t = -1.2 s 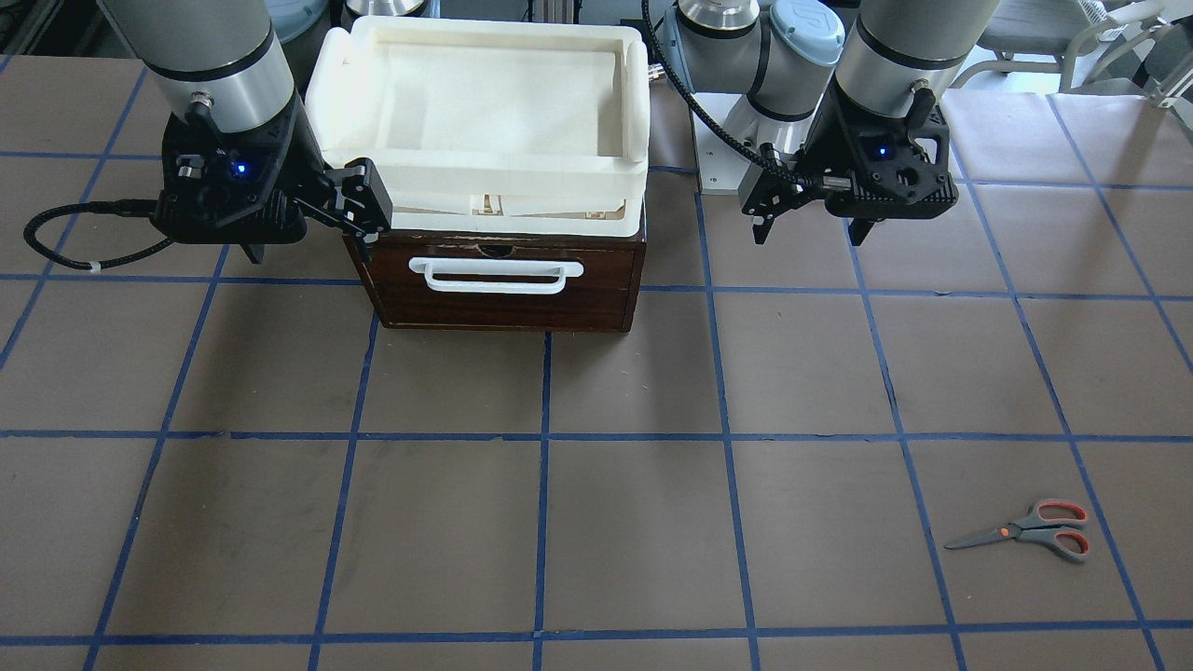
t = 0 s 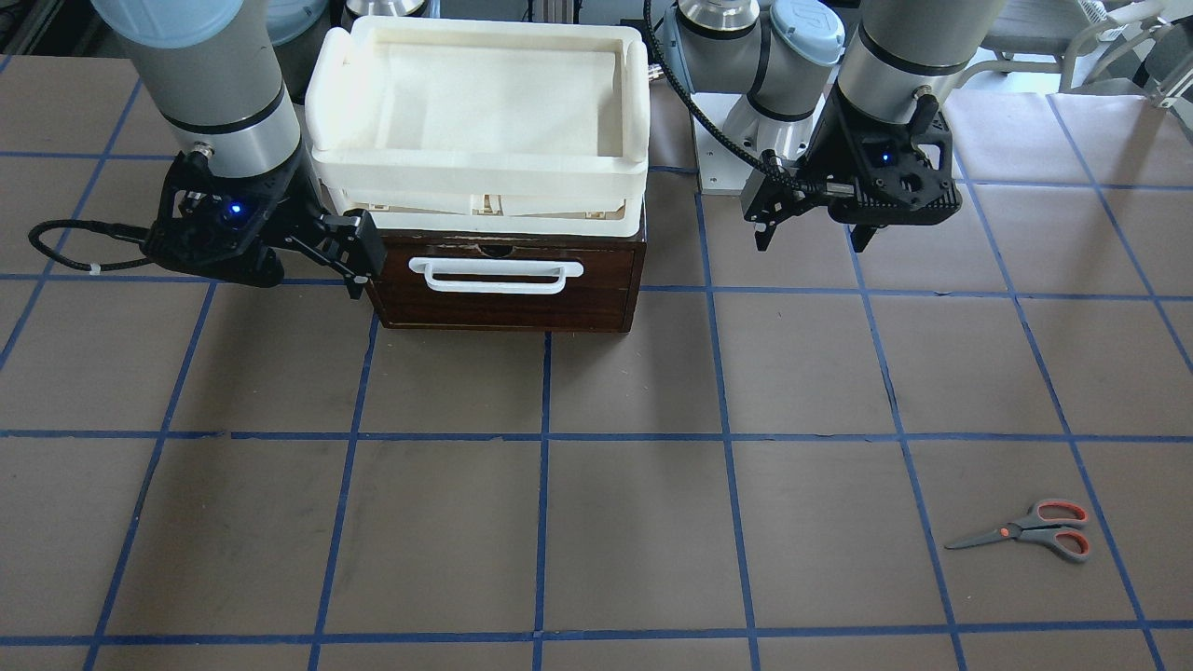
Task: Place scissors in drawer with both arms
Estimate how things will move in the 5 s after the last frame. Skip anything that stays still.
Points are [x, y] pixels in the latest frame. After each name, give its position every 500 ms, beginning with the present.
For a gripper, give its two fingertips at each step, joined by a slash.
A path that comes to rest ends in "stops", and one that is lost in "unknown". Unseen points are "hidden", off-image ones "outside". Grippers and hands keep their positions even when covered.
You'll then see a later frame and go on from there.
robot's left gripper: [849, 247]/[762, 246] [860, 244]/[771, 242] [868, 258]/[782, 256] [857, 271]/[773, 268] [922, 324]/[837, 311] [1007, 416]/[929, 371] [1062, 485]/[1012, 420] [1062, 551]/[1031, 483] [1043, 540]/[1022, 475] [1040, 536]/[1023, 480] [1033, 552]/[1021, 499]
robot's right gripper: [350, 291]/[262, 266] [346, 303]/[291, 243] [410, 325]/[376, 258] [469, 349]/[447, 280] [499, 353]/[487, 284] [500, 345]/[491, 276] stops

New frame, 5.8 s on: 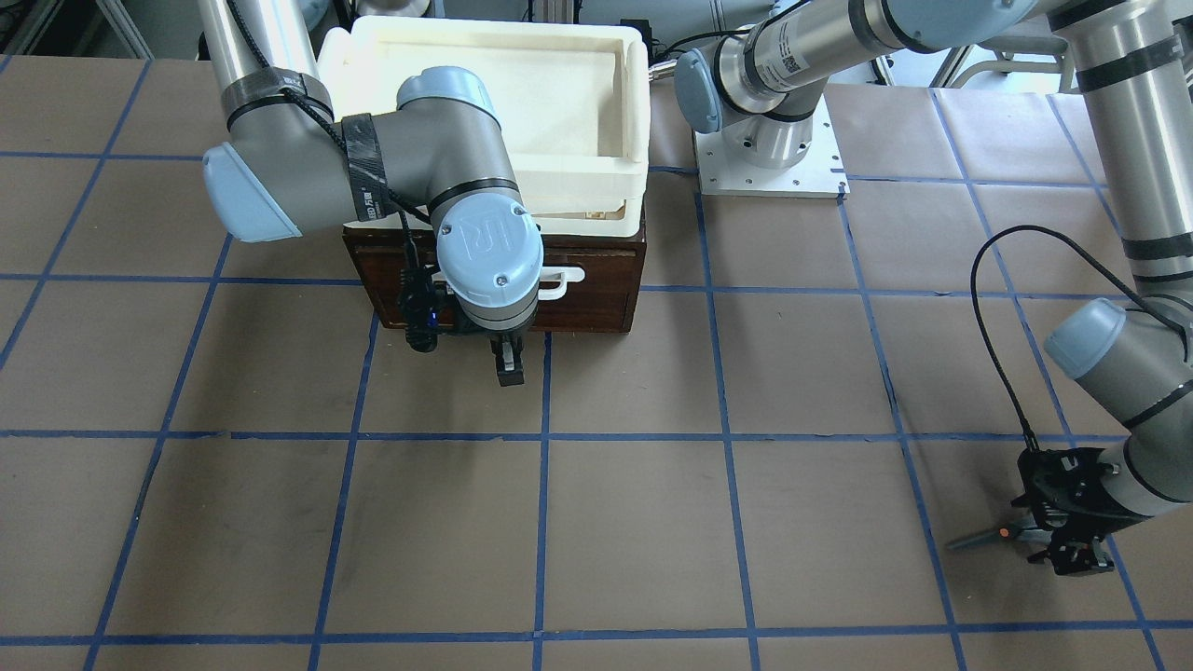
grey scissors with orange handles: [1033, 533] [1033, 533] [1032, 524] [1031, 514] [1006, 487] [944, 449] [882, 412] [843, 373] [805, 334] [783, 311] [771, 310]
wooden drawer with white handle: [500, 257] [498, 266] [496, 276] [495, 287] [493, 297] [491, 307] [489, 318] [487, 324] [486, 330] stops
robot's left gripper: [1031, 559]/[1015, 506] [1025, 554]/[1009, 506] [1018, 539]/[1010, 514] [1020, 532]/[1013, 509] [1006, 508]/[998, 484] [974, 479]/[966, 453] [882, 430]/[876, 404] [788, 345]/[785, 319] [771, 322]/[769, 296] stops
robot's right gripper: [507, 352]/[500, 284] [512, 374]/[498, 307] [506, 397]/[487, 330] [511, 421]/[491, 353] [514, 435]/[492, 367] [503, 451]/[481, 382] [503, 467]/[481, 397] [491, 482]/[470, 411] [492, 488]/[470, 416] [489, 490]/[467, 417] [459, 433]/[426, 360]

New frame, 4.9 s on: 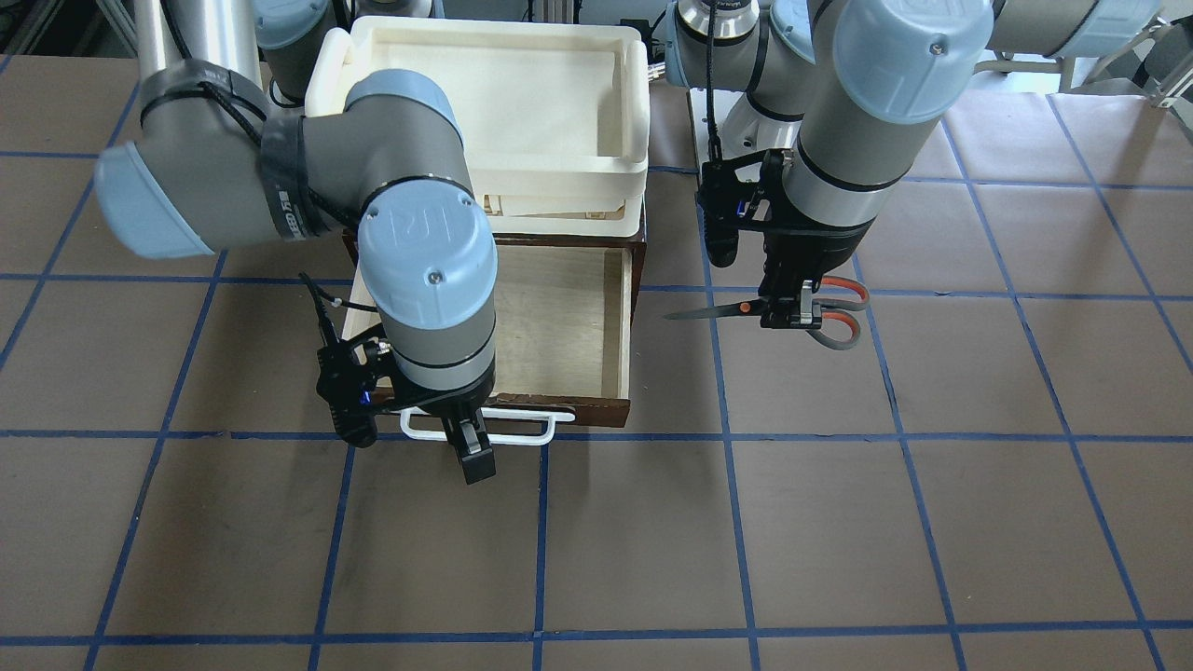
grey scissors with orange handles: [783, 311] [741, 307] [698, 304] [641, 314] [585, 324] [529, 334] [521, 337] stops
robot's left gripper: [768, 323]/[766, 298] [753, 328]/[750, 303] [688, 317]/[685, 291] [605, 321]/[602, 297] [548, 334]/[546, 310] [523, 343]/[521, 320] [512, 346]/[512, 324] [510, 349]/[509, 326] [506, 352]/[506, 330] [506, 353]/[506, 330] [501, 361]/[500, 302]
robot's right gripper: [469, 453]/[443, 378] [388, 400]/[332, 336] [348, 381]/[279, 328] [351, 374]/[272, 331] [351, 345]/[258, 329] [303, 337]/[203, 329] [296, 331]/[196, 325] [297, 328]/[198, 321] [297, 328]/[197, 320] [296, 328]/[197, 319] [286, 321]/[186, 311]

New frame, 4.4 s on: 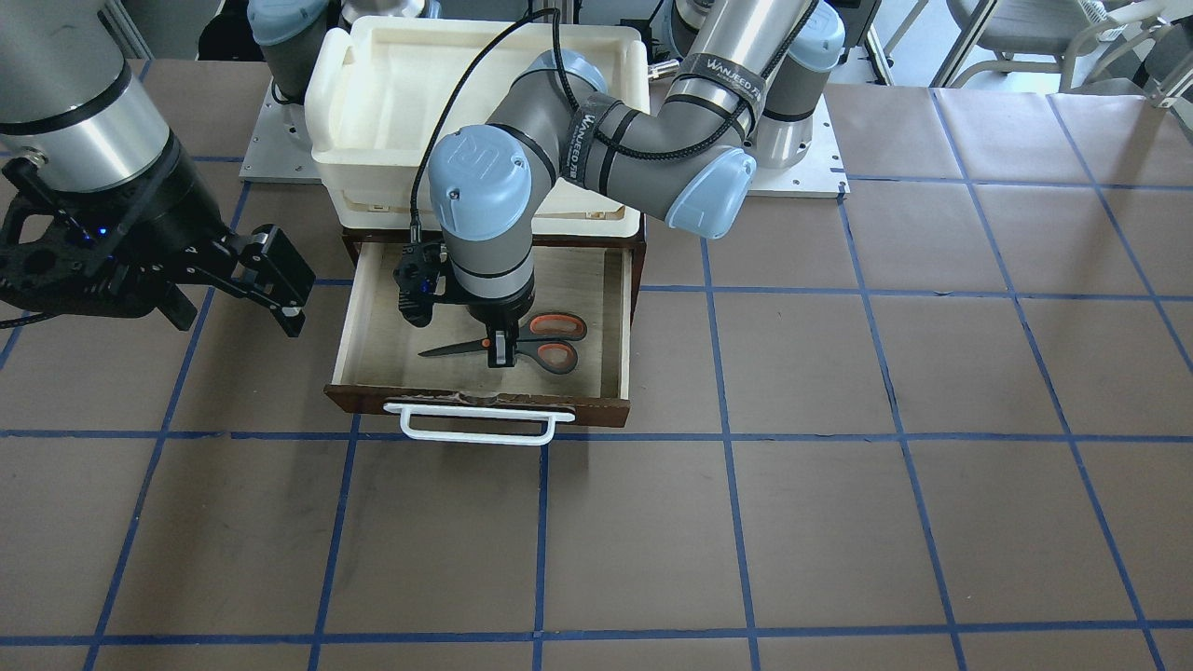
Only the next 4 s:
robot's left gripper: [507, 353]/[506, 330] [501, 362]/[500, 306] [504, 352]/[503, 285] [577, 340]/[560, 267] [736, 324]/[680, 254] [813, 282]/[727, 258] [835, 260]/[748, 257] stops
robot's right gripper: [297, 328]/[198, 320] [287, 322]/[186, 312] [287, 315]/[187, 305] [289, 310]/[189, 300] [293, 305]/[194, 294] [293, 286]/[194, 276] stops

